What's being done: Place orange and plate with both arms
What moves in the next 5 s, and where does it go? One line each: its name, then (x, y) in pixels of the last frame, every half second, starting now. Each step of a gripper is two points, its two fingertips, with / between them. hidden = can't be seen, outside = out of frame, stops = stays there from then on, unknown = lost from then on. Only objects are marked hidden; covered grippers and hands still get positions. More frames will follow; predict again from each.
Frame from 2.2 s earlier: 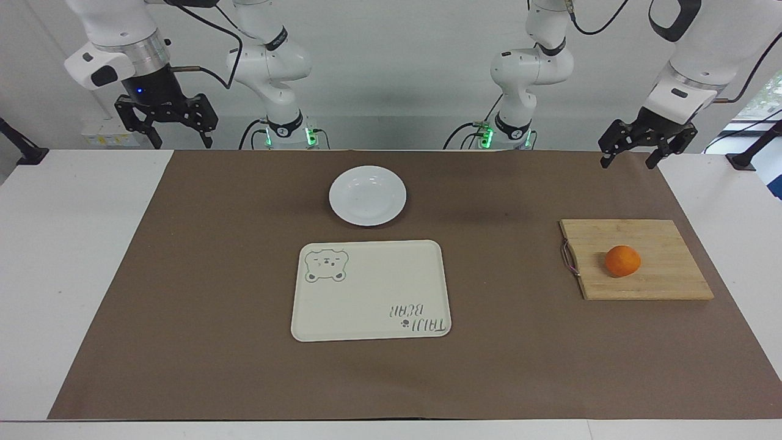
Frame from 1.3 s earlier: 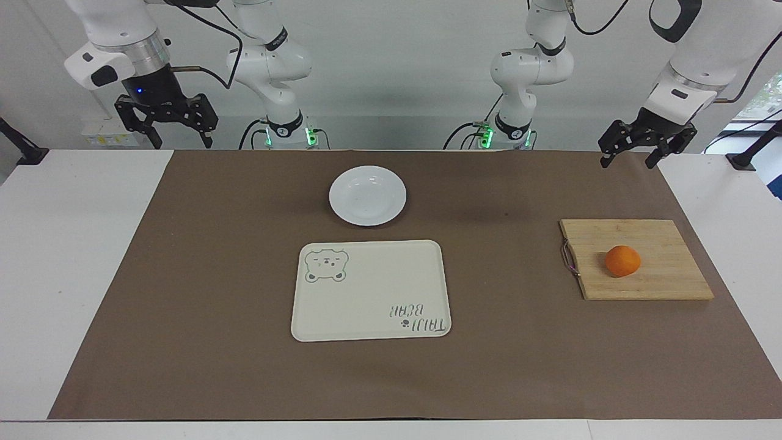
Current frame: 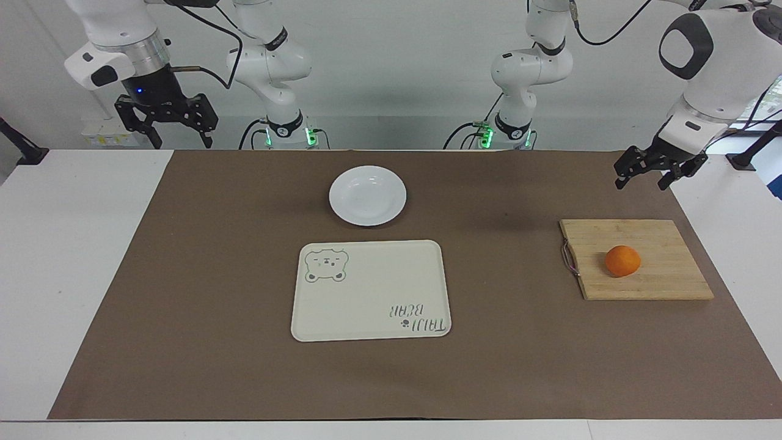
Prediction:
orange: (622, 260) (622, 260) (622, 260) (622, 260) (622, 260) (621, 261) (628, 248) (637, 220) (621, 203) (563, 196) (487, 186)
robot's left gripper: (622, 186)/(661, 186) (627, 210)/(665, 209) (621, 237)/(657, 236) (618, 251)/(651, 249) (606, 260)/(638, 258) (605, 264)/(631, 262) (612, 251)/(640, 251) (618, 217)/(648, 215) (611, 202)/(642, 200) (548, 199)/(578, 197) (470, 185)/(500, 185)

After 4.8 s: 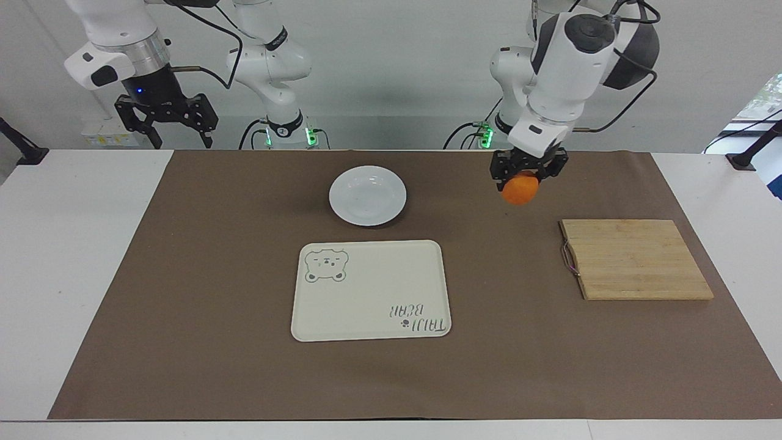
orange: (519, 187) (451, 185) (394, 193) (375, 190) (371, 198) stops
robot's left gripper: (505, 189)/(535, 187) (433, 185)/(461, 185) (377, 194)/(403, 195) (360, 190)/(383, 192) (360, 194)/(390, 197) (404, 220)/(436, 217) (483, 237)/(517, 234) (567, 217)/(605, 217) (594, 192)/(635, 193) (602, 170)/(642, 171) (604, 166)/(645, 167)
robot's right gripper: (160, 145)/(207, 145) (160, 145)/(207, 145) (160, 145)/(207, 145) (160, 145)/(207, 145) (160, 145)/(207, 145) (160, 145)/(207, 145) (160, 145)/(207, 145) (160, 145)/(207, 145) (162, 145)/(209, 145) (171, 150)/(218, 146) (233, 182)/(269, 172)

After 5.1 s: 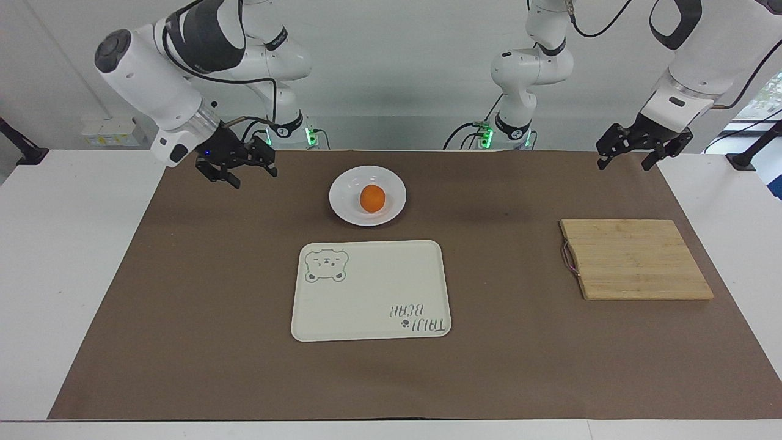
orange: (371, 198) (371, 198) (371, 198) (371, 198) (371, 198) (371, 198) (371, 198) (374, 198) (378, 197) (382, 204) (386, 229)
white plate: (368, 196) (368, 196) (368, 196) (368, 196) (368, 196) (368, 196) (368, 196) (369, 195) (372, 197) (375, 204) (379, 228)
robot's right gripper: (241, 185)/(275, 175) (284, 197)/(308, 185) (302, 192)/(321, 178) (310, 195)/(326, 181) (322, 194)/(337, 181) (329, 192)/(343, 180) (337, 193)/(351, 181) (345, 191)/(347, 189) (347, 195)/(348, 195) (350, 200)/(351, 199) (353, 219)/(354, 219)

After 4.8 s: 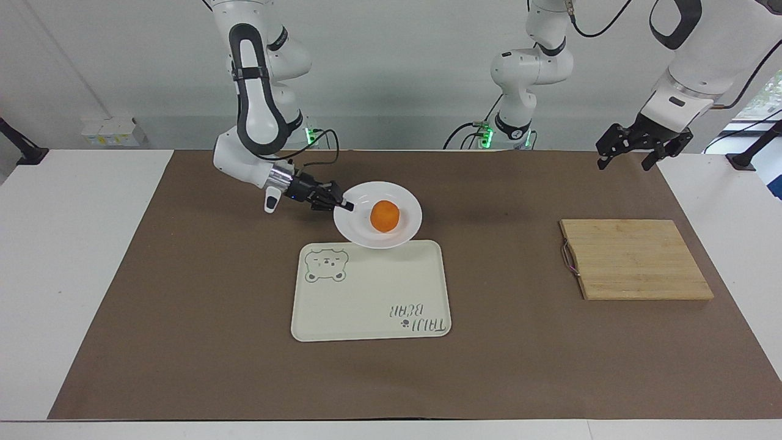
orange: (385, 216) (388, 257) (386, 280) (382, 282) stops
white plate: (378, 215) (381, 254) (378, 276) (374, 279) stops
robot's right gripper: (352, 209)/(352, 208) (356, 247)/(357, 247) (347, 265)/(348, 264) (348, 267)/(348, 266) (342, 269)/(351, 267) (326, 271)/(346, 264) (293, 262)/(321, 256) (242, 229)/(275, 223) (198, 202)/(235, 199) (172, 163)/(214, 163) (172, 156)/(216, 156)

